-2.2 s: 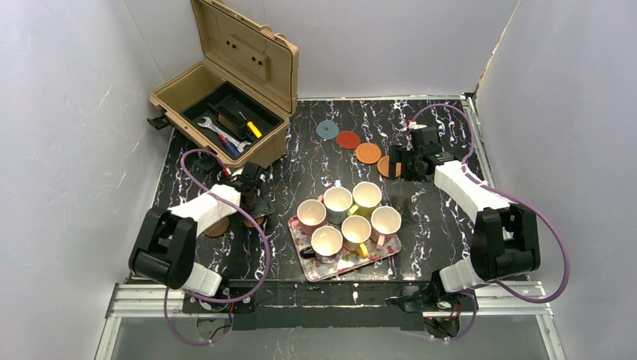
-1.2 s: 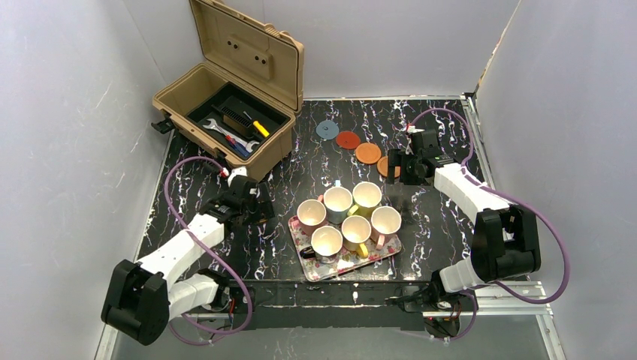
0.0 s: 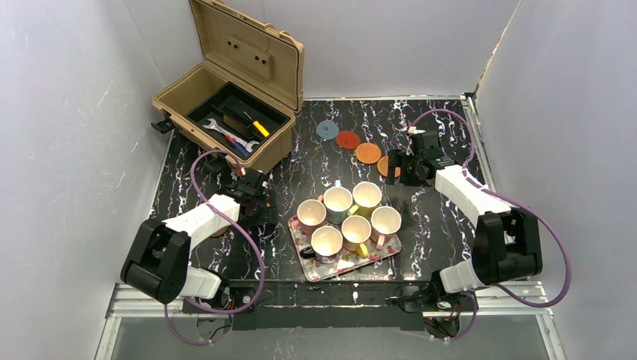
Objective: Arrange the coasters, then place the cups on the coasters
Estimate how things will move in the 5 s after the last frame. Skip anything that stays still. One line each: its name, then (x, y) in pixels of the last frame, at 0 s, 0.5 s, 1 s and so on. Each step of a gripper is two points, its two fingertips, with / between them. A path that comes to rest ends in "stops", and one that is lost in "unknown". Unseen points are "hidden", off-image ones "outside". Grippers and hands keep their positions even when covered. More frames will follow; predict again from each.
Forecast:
orange coaster with black markings: (262, 211) (262, 207) (269, 200) hidden hidden hidden hidden hidden (271, 197) stops
left gripper: (273, 203)/(274, 222) (276, 200)/(275, 219) (288, 193)/(286, 214) (292, 188)/(289, 211) (290, 186)/(287, 211) (290, 191)/(283, 214) (290, 191)/(282, 214) (293, 187)/(284, 212) (299, 172)/(291, 199) (297, 148)/(290, 179) (262, 116)/(262, 149)
right gripper: (392, 154)/(390, 183) (392, 154)/(390, 183) (392, 155)/(390, 184) (392, 155)/(390, 184) (391, 154)/(389, 183) (391, 154)/(389, 183) (391, 156)/(389, 185) (392, 158)/(390, 186) (393, 154)/(391, 183) (393, 138)/(390, 169) (342, 137)/(344, 168)

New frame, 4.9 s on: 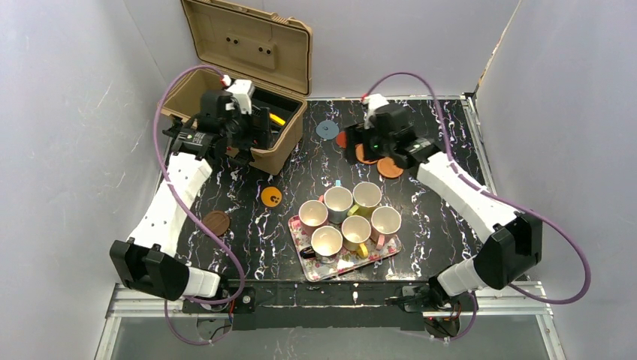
orange coaster with black markings: (271, 197) (271, 197) (271, 197) (271, 199) (271, 199) (272, 198) (284, 190) (303, 180) (322, 174) (330, 172) (331, 171)
left gripper: (265, 115)/(264, 147) (240, 123)/(248, 161) stops
right gripper: (350, 131)/(351, 163) (278, 177)/(289, 201) (261, 190)/(272, 212) (257, 196)/(269, 218) (254, 194)/(267, 216) (255, 193)/(268, 215) (269, 182)/(279, 205) (290, 168)/(297, 194) (310, 162)/(315, 190) (328, 163)/(332, 188) (343, 166)/(346, 191)

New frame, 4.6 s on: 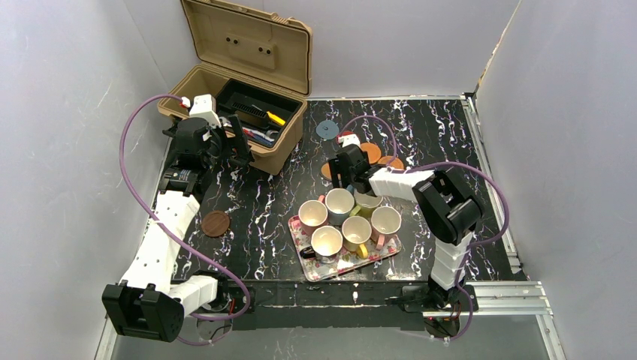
light green cup: (367, 199) (373, 205) (379, 210) (382, 214) stops
large pink cup: (385, 224) (388, 232) (391, 239) (392, 244) stops
left gripper: (237, 120)/(249, 161) (237, 120)/(249, 161) (237, 120)/(249, 161) (237, 120)/(249, 161) (237, 120)/(249, 161) (237, 121)/(249, 161) (235, 125)/(246, 162) (230, 127)/(243, 164) (229, 127)/(242, 164) (227, 130)/(238, 167) (232, 138)/(241, 175)
right gripper: (332, 163)/(336, 188) (346, 167)/(350, 192) (360, 170)/(363, 196) (375, 174)/(375, 199) (389, 176)/(386, 200) (401, 174)/(397, 200) (400, 166)/(395, 194) (377, 161)/(376, 189) (373, 161)/(373, 189) (392, 160)/(391, 188) (397, 156)/(395, 185)

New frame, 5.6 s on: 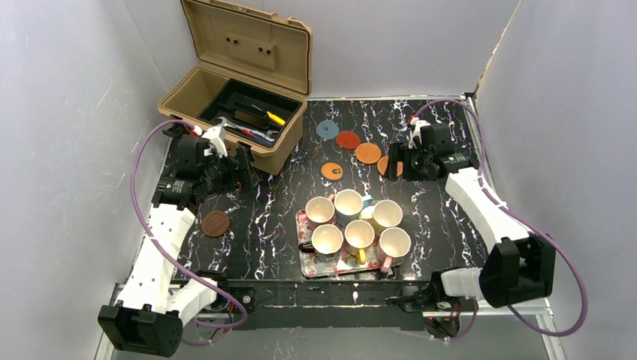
orange coaster with black markings: (331, 171) (331, 171) (331, 171) (331, 171) (332, 172) (332, 173) (333, 174) (334, 175) (335, 174) (337, 175) (347, 181)
left gripper: (242, 151)/(249, 187) (252, 140)/(261, 176) (262, 130)/(272, 165) (253, 133)/(263, 170) (242, 137)/(254, 176) (241, 137)/(253, 176) stops
right gripper: (393, 148)/(391, 179) (361, 141)/(363, 171) (329, 135)/(335, 163) (313, 138)/(323, 164) (308, 145)/(319, 168) (310, 151)/(322, 174) (313, 157)/(324, 180) (314, 160)/(326, 183) (314, 157)/(327, 180) (315, 156)/(329, 179) (328, 161)/(340, 185)

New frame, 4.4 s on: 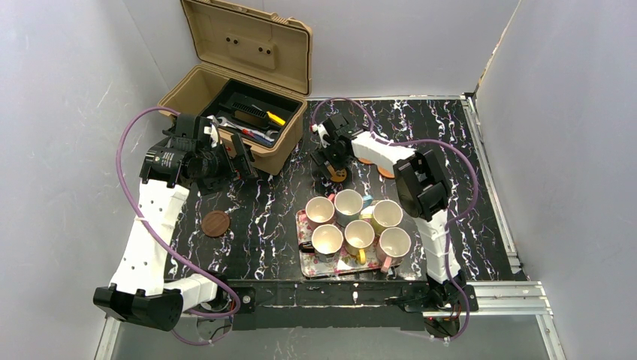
orange coaster with black markings: (336, 174) (344, 180) (370, 186) (388, 190) hidden hidden (475, 184) stops
right gripper: (314, 155)/(327, 178) (324, 161)/(337, 185) (353, 161)/(359, 186) (372, 163)/(374, 188) (389, 164)/(390, 188) (405, 144)/(403, 170) (432, 137)/(427, 162) (450, 130)/(443, 153) (456, 136)/(450, 159) (459, 143)/(451, 166) (458, 149)/(448, 174)

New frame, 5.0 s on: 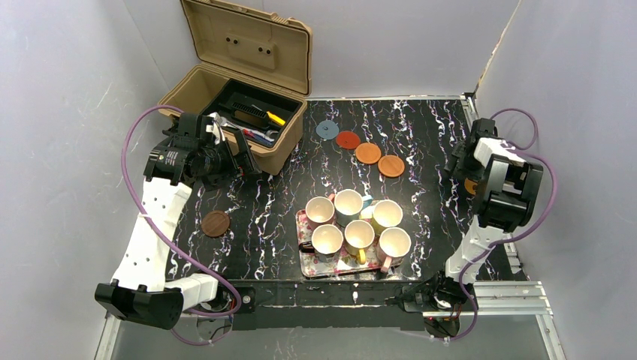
left gripper: (242, 133)/(256, 172) (242, 133)/(256, 172) (243, 133)/(256, 172) (242, 125)/(257, 162) (228, 158)/(246, 194) (224, 160)/(243, 197) (227, 154)/(246, 191) (231, 149)/(248, 185) (235, 145)/(250, 181) (237, 143)/(251, 180) (238, 138)/(253, 176)
right gripper: (458, 149)/(448, 174) (456, 157)/(445, 180) (455, 159)/(442, 182) (461, 144)/(448, 169) (471, 149)/(455, 174) (480, 145)/(463, 167) (479, 154)/(464, 175) (481, 151)/(467, 172) (478, 150)/(464, 171) (472, 147)/(459, 168) (465, 151)/(453, 173)

